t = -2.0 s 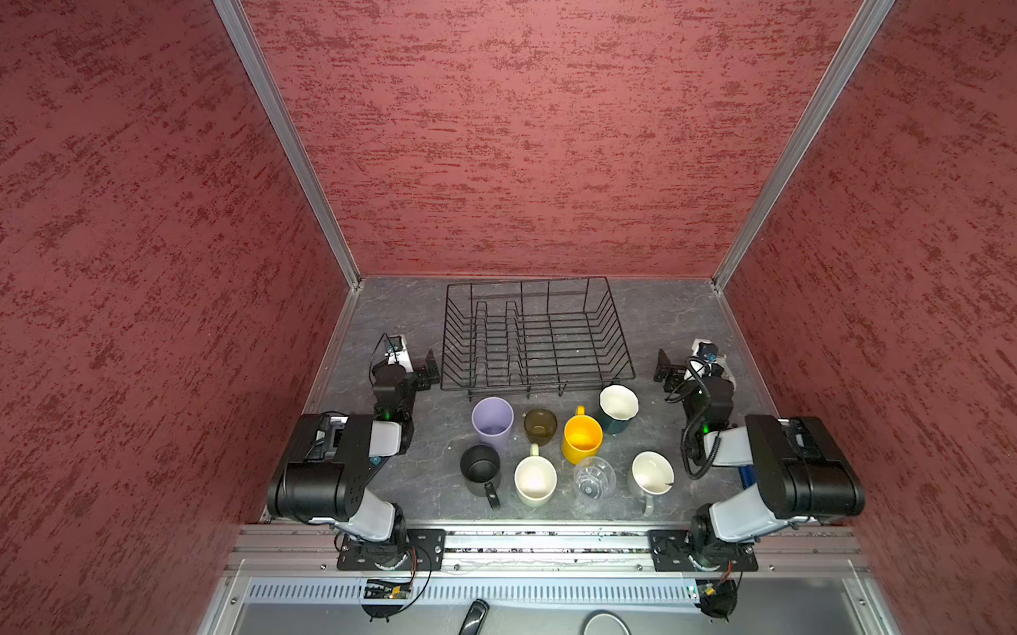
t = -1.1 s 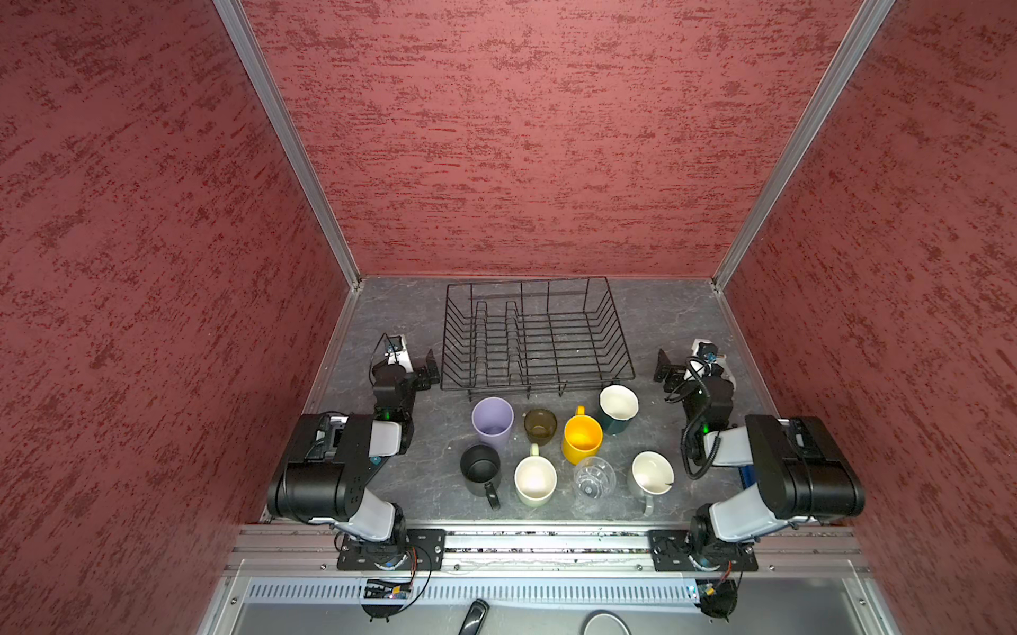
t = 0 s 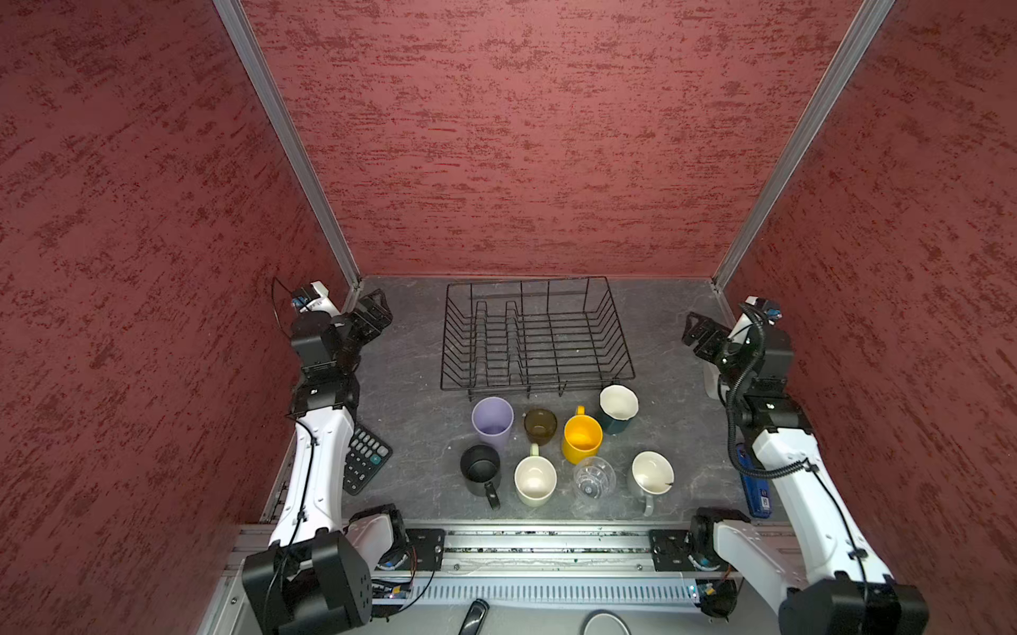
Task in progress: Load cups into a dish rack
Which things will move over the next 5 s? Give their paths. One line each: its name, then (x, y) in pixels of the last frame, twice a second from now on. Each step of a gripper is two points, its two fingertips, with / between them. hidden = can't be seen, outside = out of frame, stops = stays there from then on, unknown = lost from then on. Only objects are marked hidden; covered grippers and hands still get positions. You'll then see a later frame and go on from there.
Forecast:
teal mug with white interior: (617, 410) (617, 410) (617, 410) (617, 410) (617, 410) (623, 410) (639, 412) (654, 372) (635, 317) (577, 298) (557, 291)
robot's left gripper: (349, 314)/(381, 292) (345, 300)/(377, 279) (353, 304)/(383, 285) (354, 306)/(384, 286) (355, 308)/(385, 288) (355, 308)/(384, 288) (355, 309)/(383, 288) (354, 309)/(383, 288) (424, 290)/(458, 296) (495, 296)/(518, 331) (504, 292)/(522, 333)
robot's right gripper: (689, 314)/(724, 332) (681, 349)/(710, 363) (662, 391)/(685, 402) (629, 397)/(650, 404) (625, 408)/(641, 411) (633, 407)/(638, 408) (648, 413)/(650, 413) (686, 381)/(689, 382) (652, 302)/(654, 302) (594, 292)/(595, 293) (576, 294)/(577, 295)

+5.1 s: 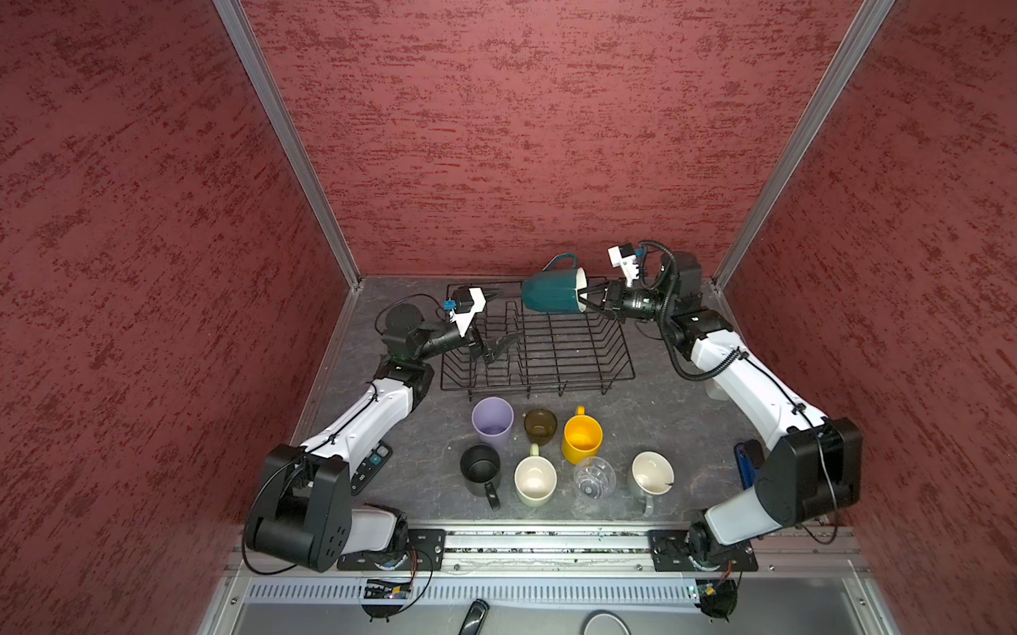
teal mug with white interior: (555, 291) (551, 295) (542, 300) (532, 305) (528, 307) stops
robot's right gripper: (575, 293)/(576, 294) (571, 301)/(571, 302) (559, 308)/(560, 309) (549, 311)/(549, 312) (548, 311)/(548, 312) (547, 312)/(548, 313) (551, 315)/(551, 316) (551, 314)/(551, 315) (548, 312)/(548, 313) (545, 314)/(546, 316) (542, 318)/(543, 319)

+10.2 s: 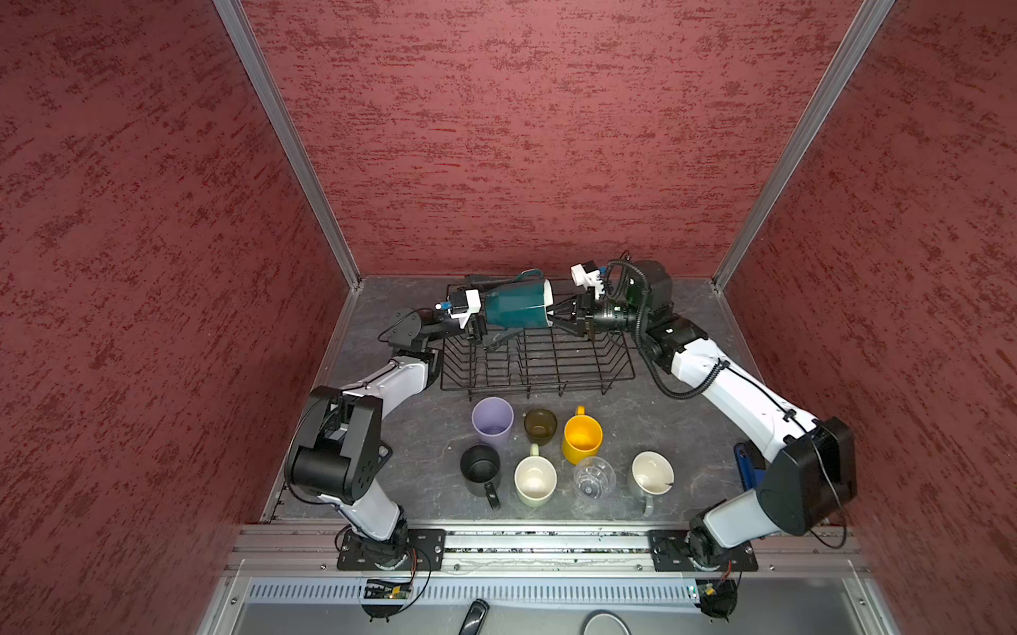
teal mug with white interior: (518, 303) (518, 302) (523, 303) (529, 299) (529, 298) (527, 299) (526, 300) (526, 301) (526, 302) (533, 304) (540, 306)
robot's left gripper: (513, 282)/(523, 329) (518, 286)/(527, 333) (507, 286)/(517, 331) (501, 282)/(513, 328) (510, 282)/(521, 329) (510, 276)/(522, 323) (516, 275)/(527, 323) (517, 275)/(527, 323) (514, 276)/(526, 322) (500, 271)/(515, 316) (500, 263)/(515, 304)
robot's right gripper: (539, 313)/(539, 314) (538, 310)/(539, 311) (545, 310)/(545, 311) (552, 307)/(553, 308) (552, 301)/(552, 302) (549, 306)/(550, 307) (545, 307)/(545, 308) (544, 308)/(544, 309) (545, 310)/(545, 311) (559, 306)/(560, 307) (574, 310)/(576, 310)

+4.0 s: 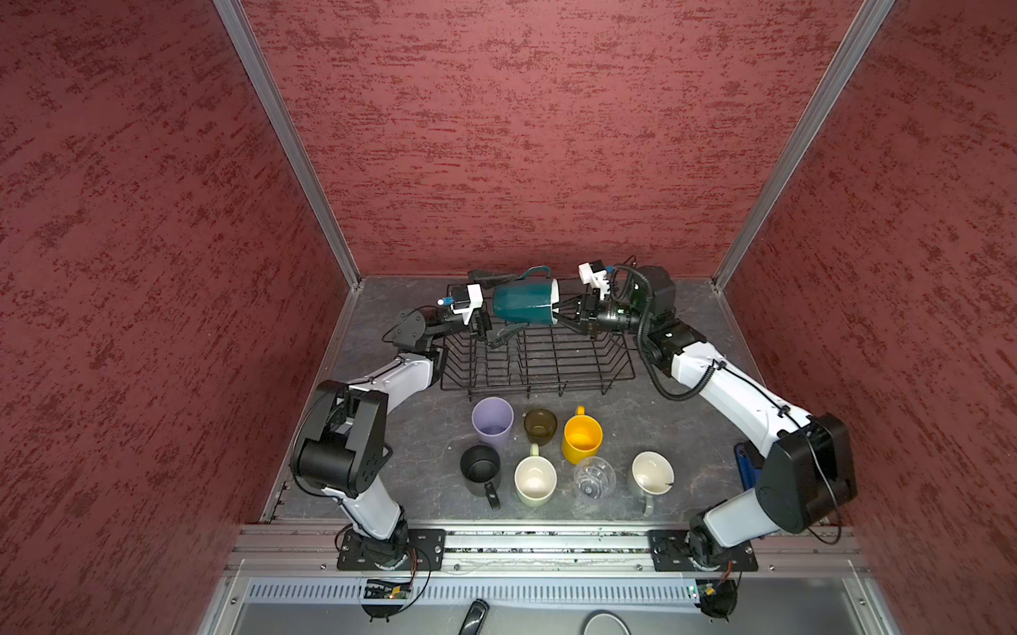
teal mug with white interior: (526, 302) (533, 304) (540, 306) (546, 305) (546, 296) (542, 298) stops
robot's left gripper: (514, 276)/(526, 322) (500, 271)/(515, 316) (500, 263)/(515, 304) (506, 264)/(518, 303) (507, 281)/(513, 314) (514, 287)/(518, 319) (522, 290)/(523, 323) (539, 287)/(538, 320) (548, 290)/(546, 322) stops
robot's right gripper: (545, 310)/(545, 311) (559, 306)/(560, 307) (574, 310)/(576, 310) (566, 299)/(567, 299) (569, 292)/(570, 291) (566, 289)/(566, 288) (563, 291)/(563, 290) (561, 296)/(561, 295) stops

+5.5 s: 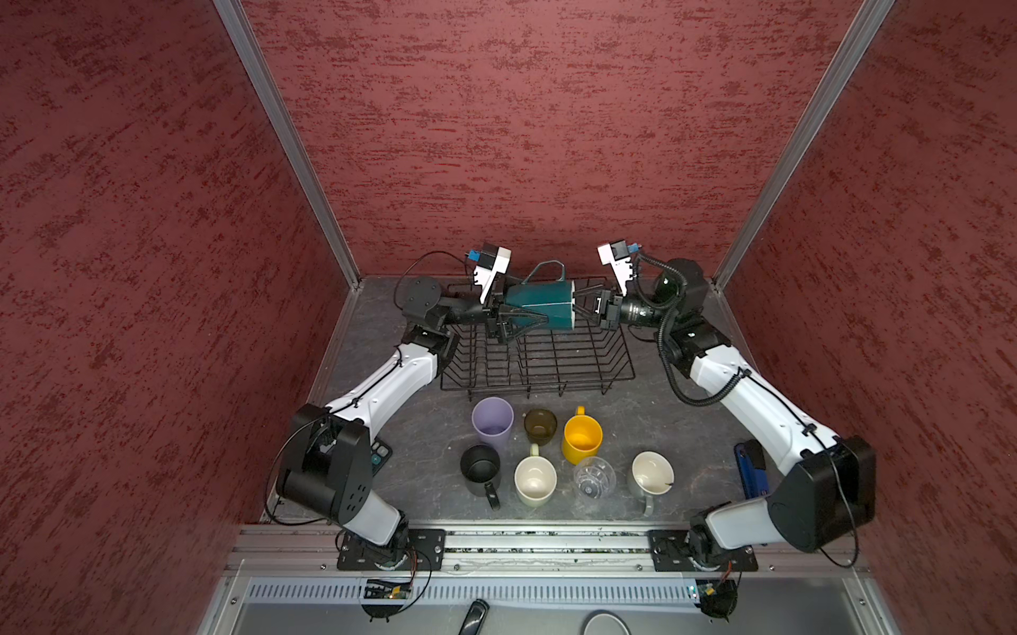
teal mug with white interior: (539, 303) (533, 299) (519, 293) (497, 288) (487, 291) (484, 298) (481, 305) (479, 308) (479, 312) stops
robot's left gripper: (548, 289)/(546, 317) (542, 287)/(543, 314) (520, 279)/(526, 301) (490, 280)/(505, 293) (470, 286)/(493, 288) (469, 300)/(497, 299) (464, 302)/(494, 302) (462, 306)/(491, 306) (464, 311)/(493, 311) stops
robot's right gripper: (560, 299)/(560, 298) (559, 299)/(560, 296) (568, 293)/(581, 286) (598, 257)/(638, 257) (605, 278)/(646, 277) (615, 282)/(652, 286) (618, 289)/(654, 295) (620, 297)/(654, 305) (619, 304)/(653, 312) stops

